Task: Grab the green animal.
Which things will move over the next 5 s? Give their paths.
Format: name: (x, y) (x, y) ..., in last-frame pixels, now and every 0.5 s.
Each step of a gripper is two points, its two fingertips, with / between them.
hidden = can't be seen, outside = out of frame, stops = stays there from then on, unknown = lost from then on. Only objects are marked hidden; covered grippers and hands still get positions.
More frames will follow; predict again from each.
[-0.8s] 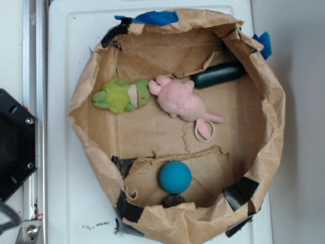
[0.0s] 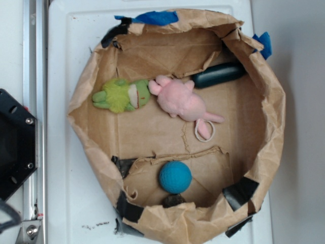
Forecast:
robot's right gripper: outside (35, 88)/(35, 169) (119, 74)/(115, 142) (174, 61)/(169, 112) (149, 84)/(143, 130) (149, 88)/(142, 134) (159, 91)/(158, 138) (133, 92)/(130, 138) (120, 90)/(118, 136) (125, 91)/(123, 134) (126, 99)/(123, 136)

